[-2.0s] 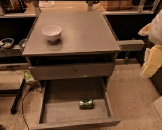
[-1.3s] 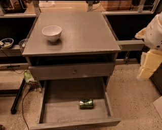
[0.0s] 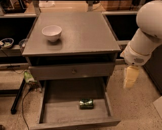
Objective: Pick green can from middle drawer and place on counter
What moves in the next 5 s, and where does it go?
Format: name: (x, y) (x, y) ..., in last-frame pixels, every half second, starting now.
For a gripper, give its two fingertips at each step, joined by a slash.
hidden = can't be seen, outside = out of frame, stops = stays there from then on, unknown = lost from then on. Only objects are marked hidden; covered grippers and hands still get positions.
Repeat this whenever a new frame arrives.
robot gripper: (127, 89)/(126, 81) (126, 90)/(125, 82) (122, 93)/(121, 85) (114, 96)/(113, 88) (110, 99)/(109, 90) (108, 101)/(107, 92) (105, 103)/(105, 94) (103, 105)/(102, 96) (101, 106)/(101, 97) (98, 105)/(98, 96) (92, 104)/(92, 95)

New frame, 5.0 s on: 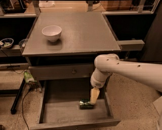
robot gripper: (92, 104)/(92, 95) (92, 105)/(92, 96) (91, 105)/(91, 96) (91, 110)/(91, 100) (90, 111)/(90, 101) (88, 111)/(89, 101) (87, 110)/(88, 100) (87, 112)/(88, 101) (86, 113)/(87, 102) (86, 114)/(87, 103) (87, 114)/(88, 103)

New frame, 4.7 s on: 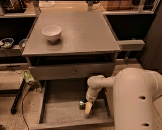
green can: (87, 104) (87, 104) (86, 104) (86, 105) (86, 105) (86, 105) (85, 103) (85, 101) (86, 99) (92, 96) (93, 93)
robot gripper: (87, 115)/(88, 103) (87, 114)/(88, 103) (87, 112)/(88, 104) (87, 110)/(88, 104) (87, 110)/(88, 105) (86, 110)/(88, 104) (86, 109)/(87, 103) (86, 107)/(88, 101) (88, 105)/(89, 98) (94, 102)/(95, 95) (94, 100)/(96, 93)

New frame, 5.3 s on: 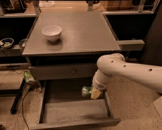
green can: (92, 92) (92, 85) (95, 76) (97, 70) (98, 69) (103, 61) (108, 52) (111, 44) (112, 34) (112, 34) (110, 34)
robot gripper: (93, 99)/(95, 91) (94, 92)/(95, 84) (96, 83)/(97, 76) (99, 77)/(100, 69) (99, 76)/(100, 69) (104, 68)/(105, 61) (109, 59)/(109, 52) (111, 51)/(112, 44) (113, 41)/(113, 34) (112, 41)/(113, 34) (110, 41)/(111, 34)

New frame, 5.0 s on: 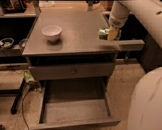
green can: (110, 34) (104, 33) (98, 33) (98, 34) (98, 35) (98, 37) (97, 39) (97, 40) (97, 42) stops
robot gripper: (110, 41)/(111, 34) (105, 40)/(105, 33) (99, 40)/(99, 33) (99, 40)/(100, 34) (99, 42)/(100, 35) (99, 43)/(100, 37) (98, 45)/(99, 39) (98, 46)/(99, 39) (97, 48)/(98, 41) stops

